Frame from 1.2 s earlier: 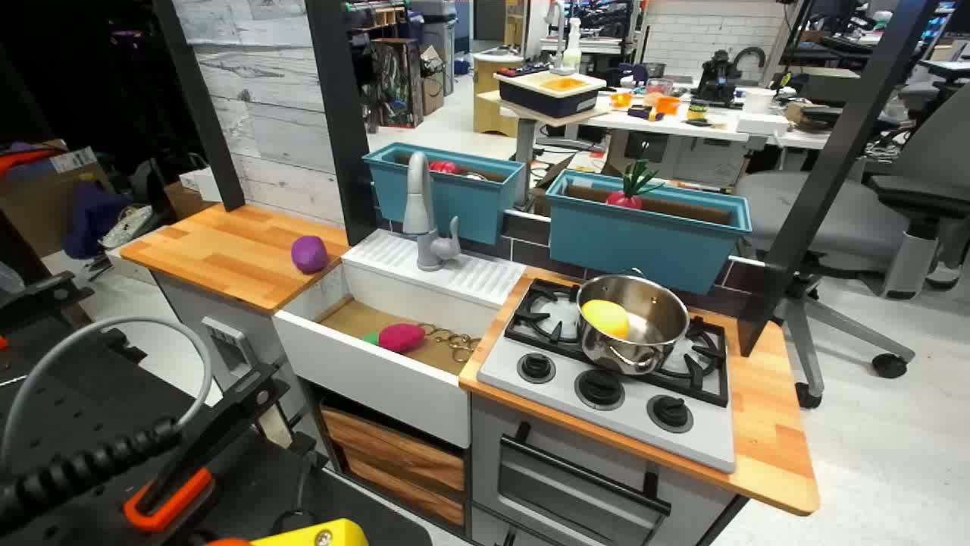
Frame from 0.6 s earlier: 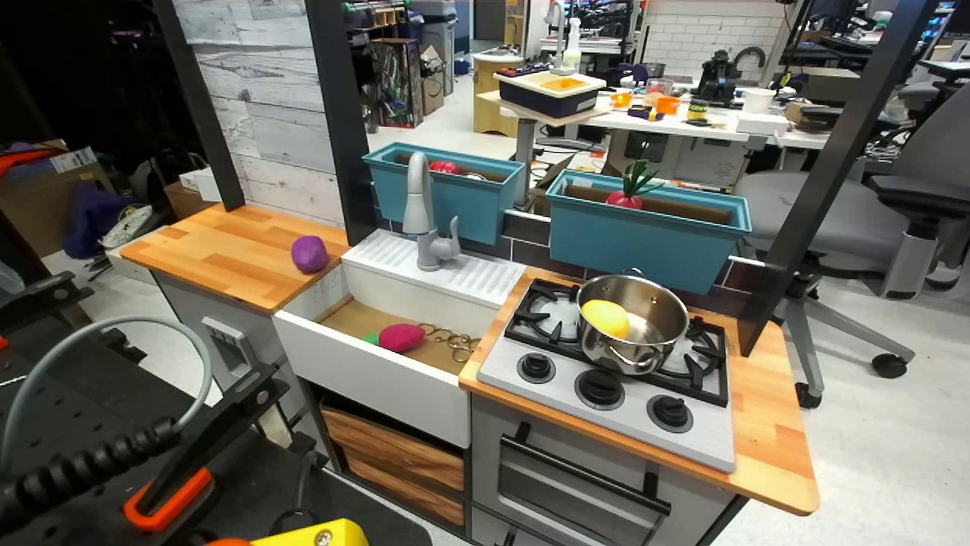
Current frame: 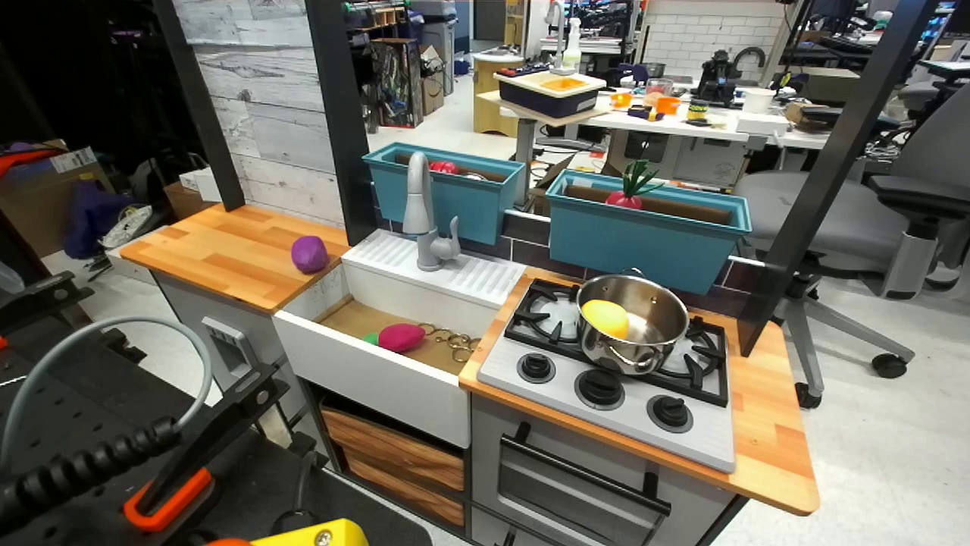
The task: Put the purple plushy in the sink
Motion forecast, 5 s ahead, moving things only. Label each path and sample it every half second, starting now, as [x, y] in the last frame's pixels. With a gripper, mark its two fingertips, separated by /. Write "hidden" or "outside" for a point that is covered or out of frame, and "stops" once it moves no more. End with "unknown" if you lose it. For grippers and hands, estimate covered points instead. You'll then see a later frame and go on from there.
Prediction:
purple round plush toy: [309, 255] [309, 255] [309, 255] [309, 255] [309, 255] [310, 256] [309, 257] [318, 266] [338, 292] [361, 321] [366, 324]
gripper: outside [178, 62]/[127, 61] [279, 171]/[236, 164] [317, 214]/[279, 207] [331, 239]/[295, 232] [339, 251]/[303, 244] [326, 265]/[308, 260] [326, 269]/[318, 266] [356, 302]/[348, 299] [373, 334]/[366, 331] [382, 333]/[370, 326]

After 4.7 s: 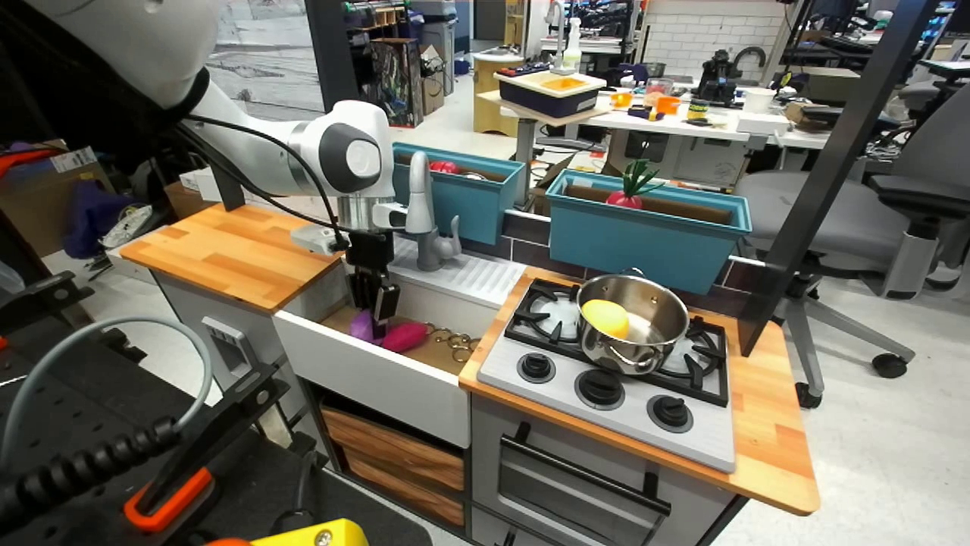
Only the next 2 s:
purple round plush toy: [368, 328] [365, 321] [380, 309] [373, 308] [368, 306]
gripper: [379, 338]/[373, 334] [382, 331]/[364, 321] [375, 314]/[351, 300] [342, 280]/[315, 266] [319, 259]/[291, 244]

